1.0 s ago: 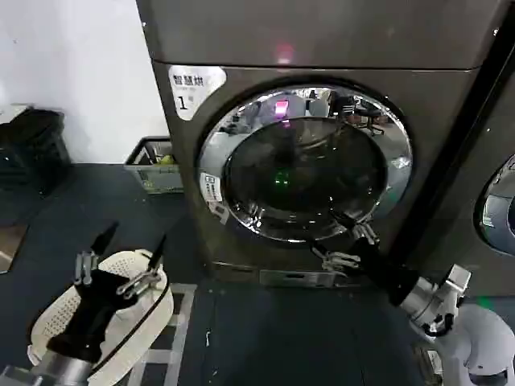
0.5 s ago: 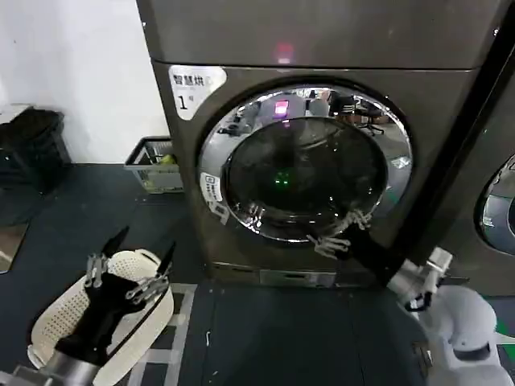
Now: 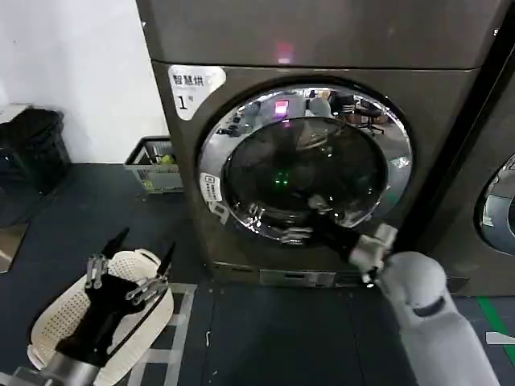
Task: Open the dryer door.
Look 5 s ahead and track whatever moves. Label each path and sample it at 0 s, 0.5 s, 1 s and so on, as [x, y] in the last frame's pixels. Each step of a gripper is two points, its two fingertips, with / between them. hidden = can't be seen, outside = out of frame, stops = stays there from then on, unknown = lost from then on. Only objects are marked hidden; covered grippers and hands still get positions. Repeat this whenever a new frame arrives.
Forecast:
round chrome-rimmed glass dryer door: [305, 164] [305, 164] [305, 164] [305, 169] [305, 178] [304, 187] [311, 205] [319, 219] [325, 226] [344, 241] [390, 266]
left gripper: [129, 227]/[175, 242] [128, 227]/[174, 242] [127, 228]/[172, 243] [128, 226]/[171, 241] [130, 223]/[170, 237] [132, 220]/[170, 233] [142, 216]/[176, 229] [176, 216]/[204, 233] [229, 223]/[250, 247] [276, 236]/[294, 269] [317, 249]/[338, 283]
right gripper: [266, 223]/[293, 193] [232, 220]/[253, 195] [212, 209]/[233, 185] [206, 221]/[225, 193] [210, 247]/[225, 214] [214, 274]/[226, 235] [235, 324]/[239, 263] [264, 351]/[259, 287] [314, 323]/[315, 272] [354, 287]/[373, 242] outside

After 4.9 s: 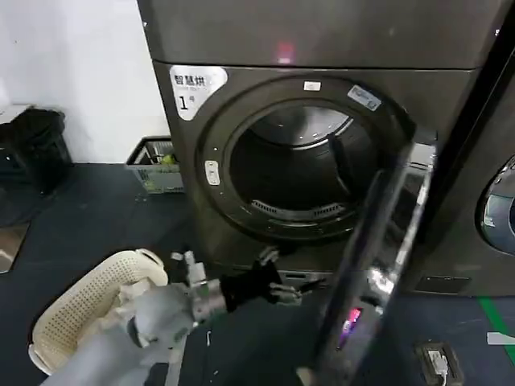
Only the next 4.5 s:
round chrome-rimmed glass dryer door: [377, 264] [439, 274] [481, 257] [486, 234] [483, 223] stops
left gripper: [304, 247]/[326, 280] [369, 257]/[388, 298] [423, 248]/[448, 286] [427, 217]/[446, 256] [382, 191]/[407, 228] [288, 186]/[303, 221] [181, 211]/[194, 242] [119, 234]/[123, 268] [77, 252]/[73, 289] [72, 256]/[67, 294]

